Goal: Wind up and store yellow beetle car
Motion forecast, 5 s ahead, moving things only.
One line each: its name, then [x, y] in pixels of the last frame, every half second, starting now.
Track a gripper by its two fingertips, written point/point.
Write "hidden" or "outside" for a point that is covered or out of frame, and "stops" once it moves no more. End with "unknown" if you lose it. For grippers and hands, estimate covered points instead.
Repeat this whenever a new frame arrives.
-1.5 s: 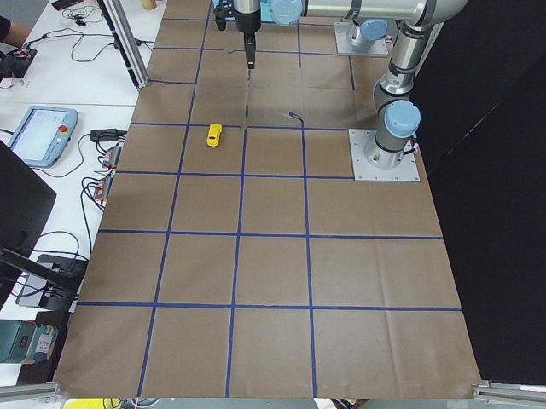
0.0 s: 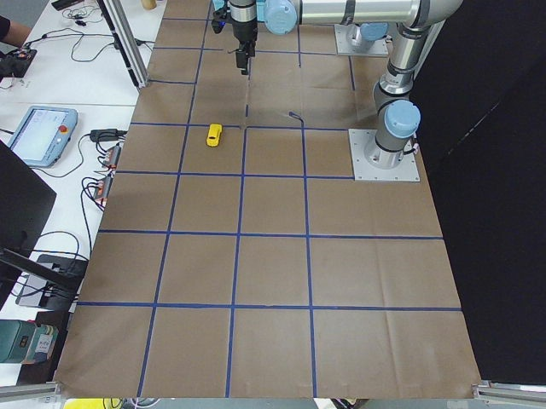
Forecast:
robot's left gripper: [244, 74]/[253, 58] [235, 87]/[254, 76] [215, 102]/[238, 97] [199, 116]/[222, 117] [202, 127]/[224, 127] [205, 130]/[226, 130] [209, 133]/[222, 133] [210, 129]/[219, 129] [214, 127]/[223, 127] stops

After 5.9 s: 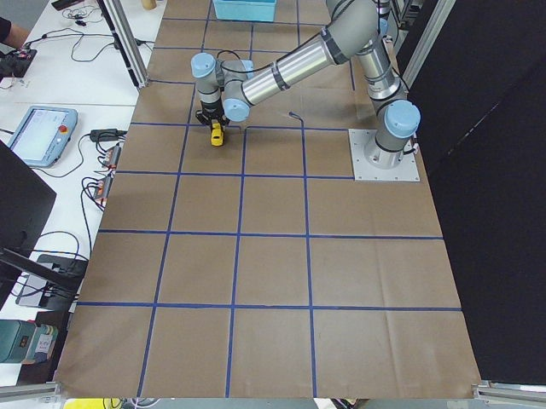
yellow beetle toy car: [217, 134] [216, 136] [215, 138] [215, 141] [215, 144] [214, 147] [214, 148] [214, 151] [214, 153] [213, 156] [213, 159]
robot's left gripper: [214, 132]/[223, 131] [213, 134]/[222, 134] [213, 136]/[222, 136] [212, 140]/[221, 139] [212, 142]/[221, 141] [211, 144]/[220, 144] [211, 145]/[220, 145] [211, 148]/[220, 148] [211, 151]/[220, 150] [211, 153]/[220, 153] [210, 156]/[220, 155]

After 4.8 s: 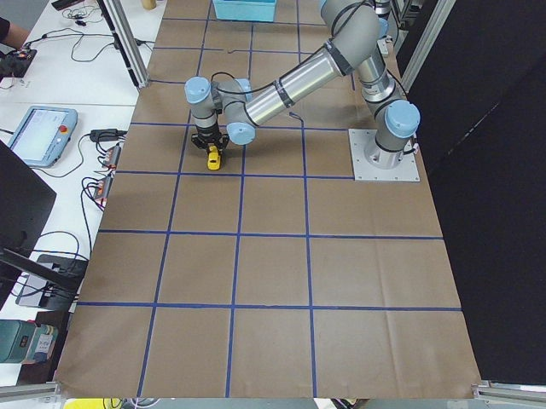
yellow beetle toy car: [213, 158] [213, 161] [213, 164] [213, 165] [213, 165] [213, 167] [213, 168] [213, 170] [215, 161] [217, 154] hidden
robot's left gripper: [211, 155]/[220, 155] [210, 157]/[220, 156] [210, 161]/[220, 161] [210, 162]/[220, 163] [210, 163]/[219, 163] [210, 163]/[219, 163] [210, 163]/[219, 163] [210, 167]/[220, 167] [210, 167]/[220, 167] [203, 153]/[226, 153] [217, 107]/[239, 99]

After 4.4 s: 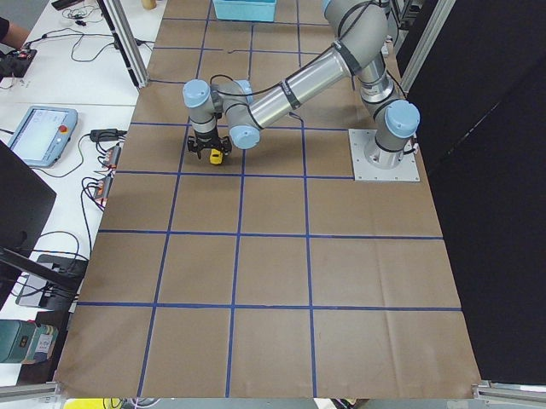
robot's left gripper: [203, 160]/[224, 161] [212, 119]/[235, 113] [230, 86]/[243, 72] [235, 76]/[236, 60] stops
robot's right gripper: outside outside outside outside outside outside [249, 12]/[236, 5] [251, 10]/[234, 7] [251, 5]/[233, 4] [245, 17]/[228, 16] [245, 23]/[228, 22]

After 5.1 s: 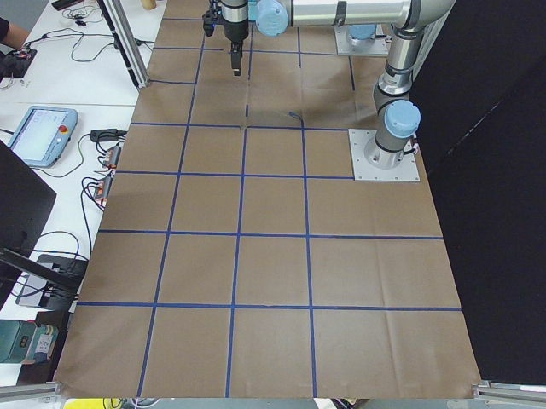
robot's right gripper: [245, 23]/[228, 22] [245, 28]/[229, 28] [244, 30]/[230, 30] [240, 27]/[231, 27] [241, 10]/[233, 8] outside outside outside [248, 0]/outside [250, 8]/[251, 4] [248, 7]/outside

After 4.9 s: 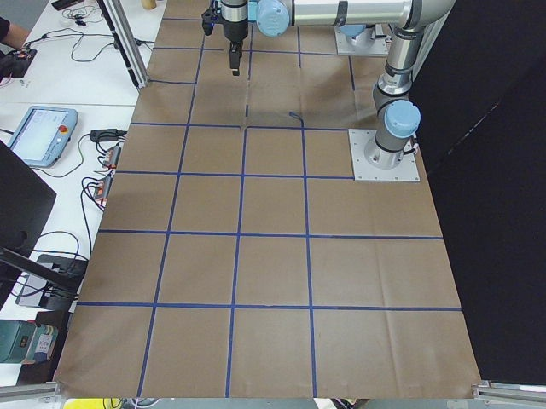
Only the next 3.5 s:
robot's right gripper: [248, 8]/[249, 2] outside outside outside outside outside stops

